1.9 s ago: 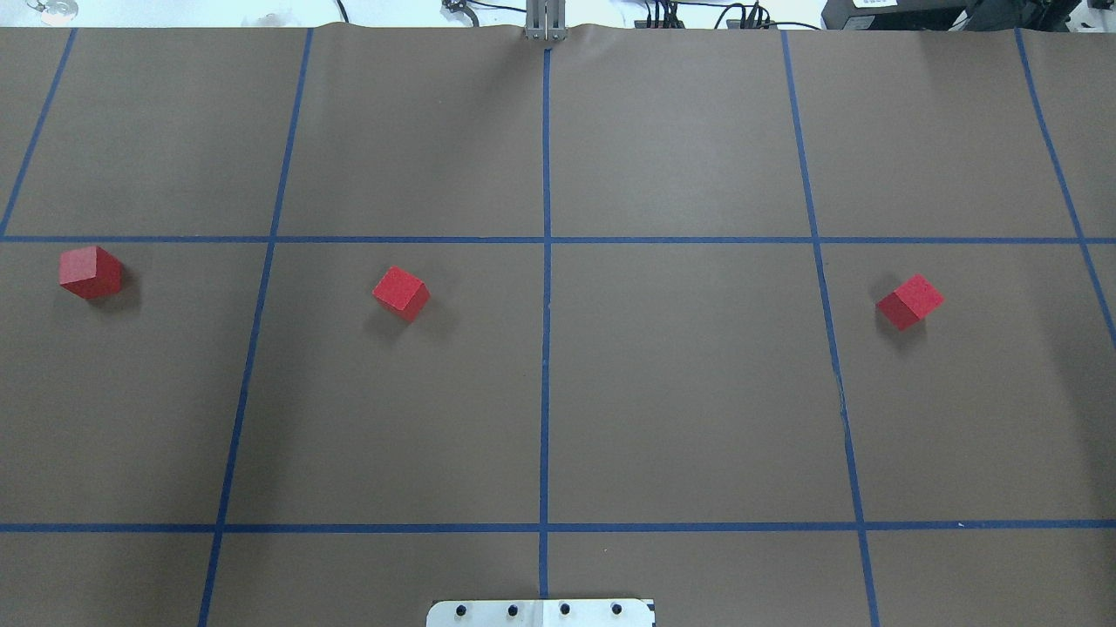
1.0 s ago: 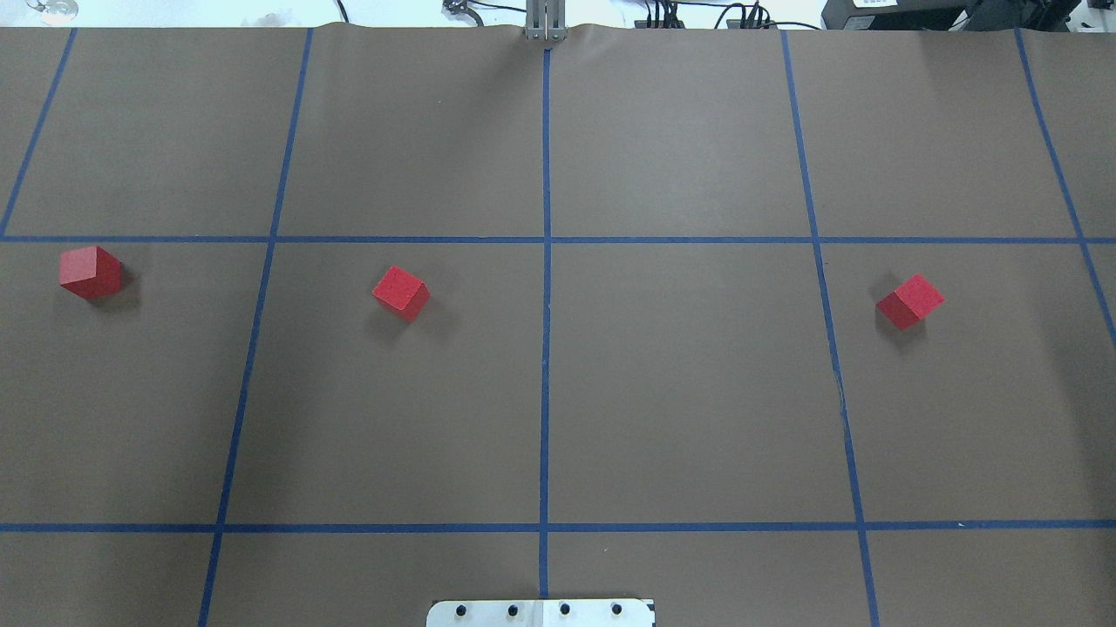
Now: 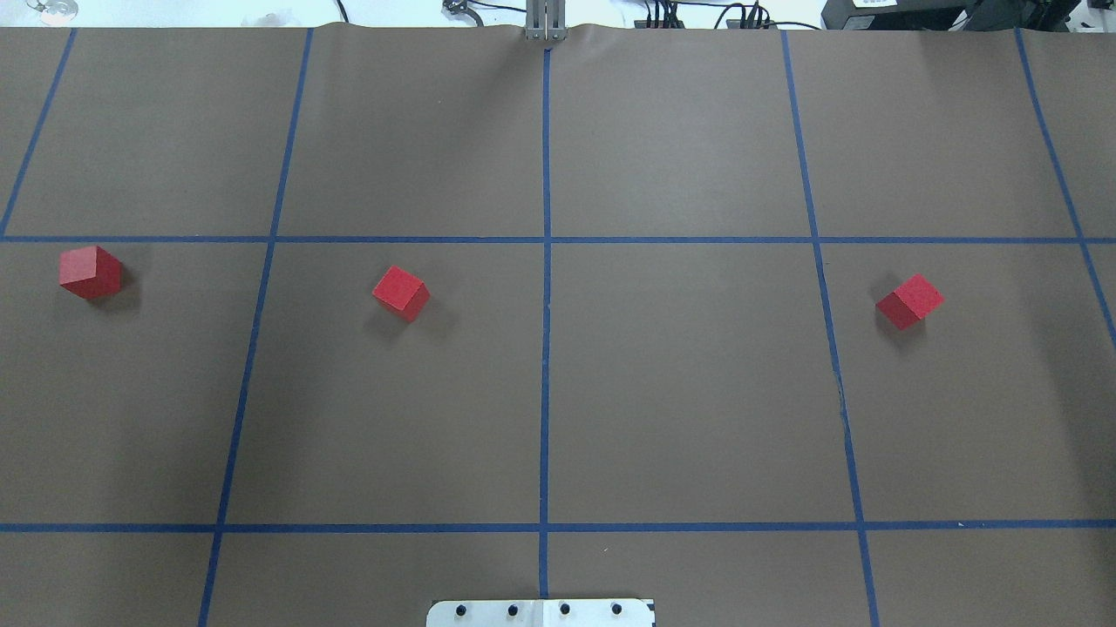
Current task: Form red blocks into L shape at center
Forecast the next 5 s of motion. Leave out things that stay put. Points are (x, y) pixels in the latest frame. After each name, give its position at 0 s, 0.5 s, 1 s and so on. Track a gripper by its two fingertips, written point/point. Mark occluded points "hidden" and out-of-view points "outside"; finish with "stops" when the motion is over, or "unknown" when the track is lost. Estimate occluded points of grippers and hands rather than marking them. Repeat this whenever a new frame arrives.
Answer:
red cube: (909, 301) (909, 301) (909, 301) (909, 301) (909, 301) (906, 303) (861, 280) (726, 297) (584, 338) (529, 367) (541, 371)
robot's right gripper: outside (1050, 253)/(1093, 227) (938, 283)/(983, 252) (902, 313)/(946, 281) (899, 324)/(939, 296) (897, 320)/(928, 300) (855, 289)/(885, 279) (710, 288)/(748, 287) (557, 337)/(597, 343) (509, 367)/(547, 372) (521, 373)/(559, 376)

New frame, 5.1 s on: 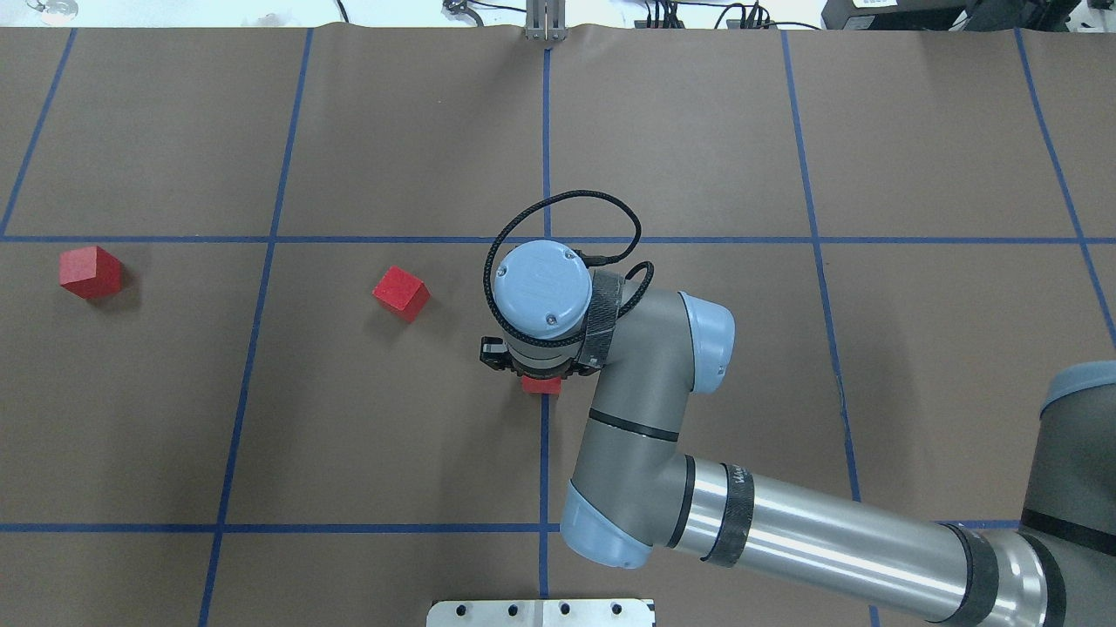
robot's left gripper: outside outside outside outside (70, 144)/(128, 166) (261, 206)/(317, 227) (352, 242)/(408, 262) (361, 255)/(416, 276) (375, 277)/(429, 300) (379, 283)/(430, 305) (389, 290)/(421, 303)
robot's right gripper: (521, 374)/(560, 376) (522, 372)/(562, 375) (516, 336)/(585, 340) (643, 225)/(719, 222) (851, 174)/(920, 154) (1016, 201)/(1080, 176) (1052, 220)/outside stops

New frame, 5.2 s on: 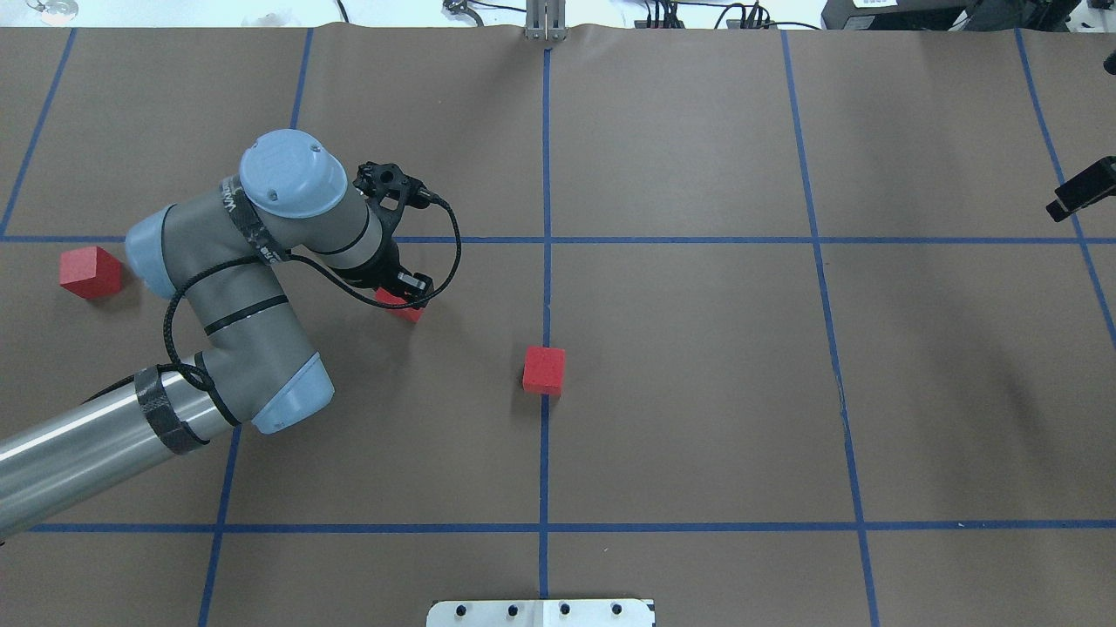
red cube: (403, 294) (420, 287) (458, 287) (519, 300) (538, 314) (541, 324) (543, 328) (544, 332) stops
robot's left gripper: (388, 290)/(421, 303) (402, 279)/(435, 293) (447, 281)/(486, 287) (510, 299)/(549, 302) (523, 309)/(561, 313) (525, 320)/(564, 325) (527, 324)/(565, 329) (530, 331)/(568, 336) stops

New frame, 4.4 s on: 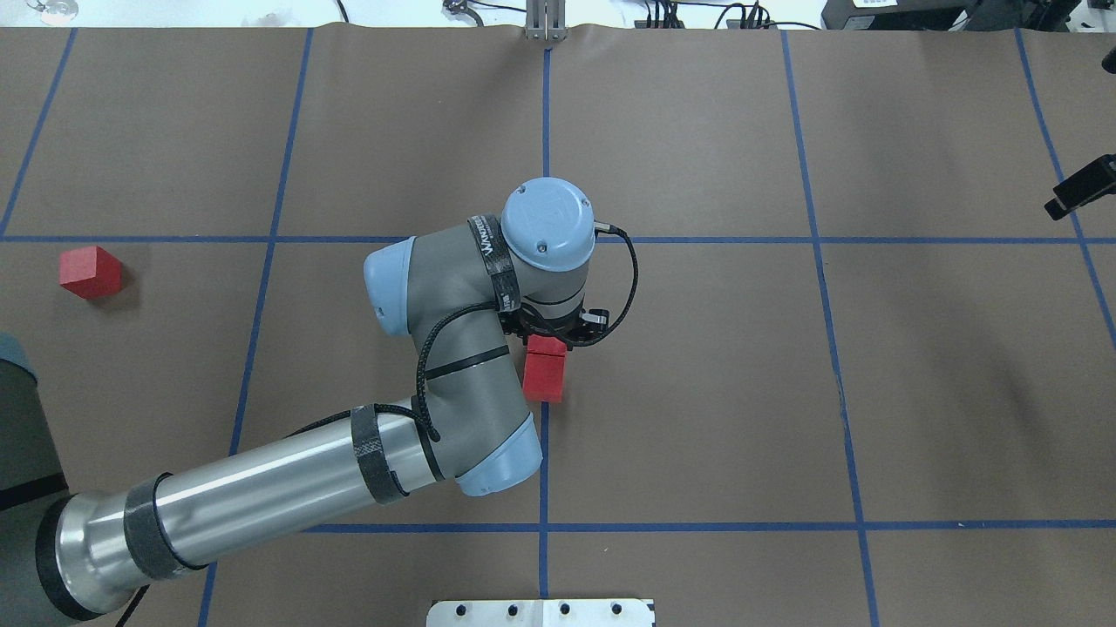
robot's left gripper: (532, 339)/(570, 344) (532, 338)/(570, 344) (531, 337)/(569, 342) (528, 336)/(569, 342) (529, 336)/(573, 343) (512, 306)/(577, 316) (381, 259)/(442, 280) (175, 219)/(220, 258) (53, 219)/(70, 271) (44, 228)/(52, 283) (60, 235)/(67, 290)

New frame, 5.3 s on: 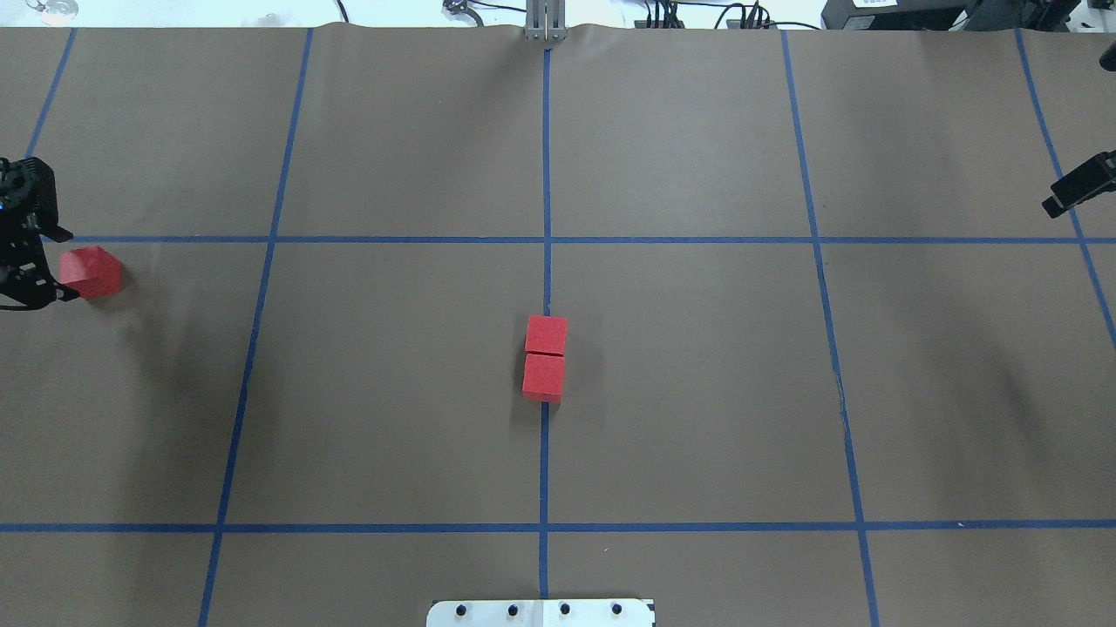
red cube: (91, 272) (91, 271) (93, 268) (120, 247) (181, 204) (263, 215) (364, 263) (415, 288) (464, 283) (481, 298) (489, 318)
robot's left gripper: (73, 243)/(77, 297) (80, 244)/(84, 295) (86, 257)/(89, 289) (116, 235)/(118, 268) (168, 183)/(175, 220) (263, 198)/(271, 235) (351, 247)/(358, 283) (436, 273)/(436, 312) (477, 273)/(474, 310) (489, 301)/(486, 338) (492, 309)/(489, 345)

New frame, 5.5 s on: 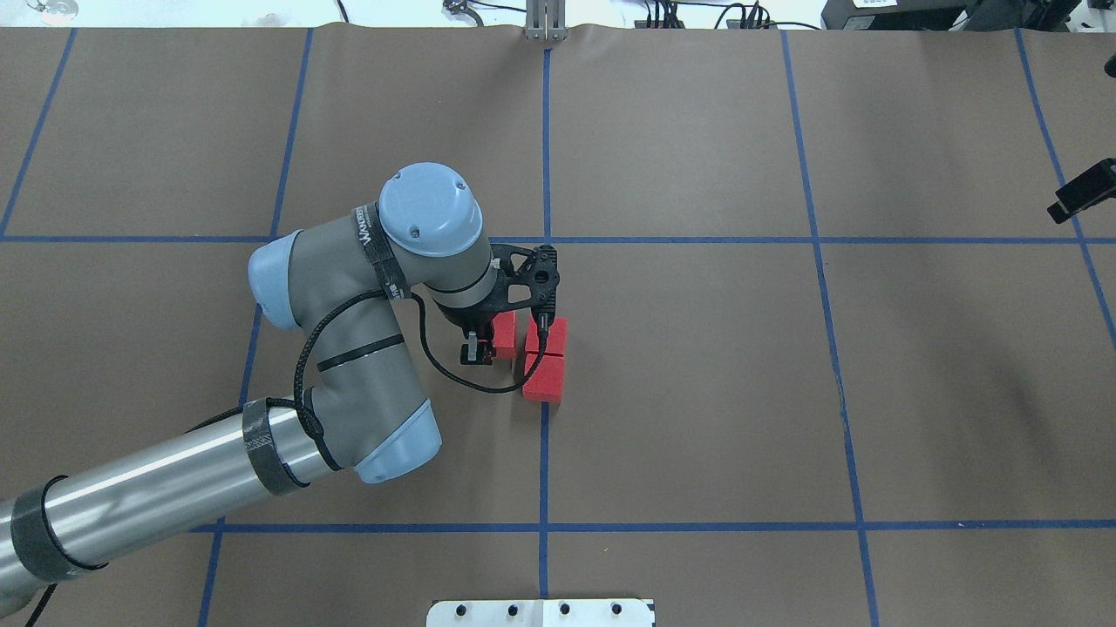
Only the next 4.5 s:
robot's left gripper: (494, 316)/(491, 352) (498, 322)/(495, 358) (506, 319)/(505, 355) (507, 319)/(506, 355) (506, 320)/(504, 356) (505, 320)/(503, 356) (507, 308)/(505, 364) (471, 250)/(475, 315) (213, 175)/(244, 227) outside
robot's right gripper: (1053, 221)/outside (1053, 221)/outside (1053, 221)/outside (1052, 220)/outside (1052, 220)/outside (1052, 220)/outside (1052, 220)/outside (1070, 214)/outside outside outside

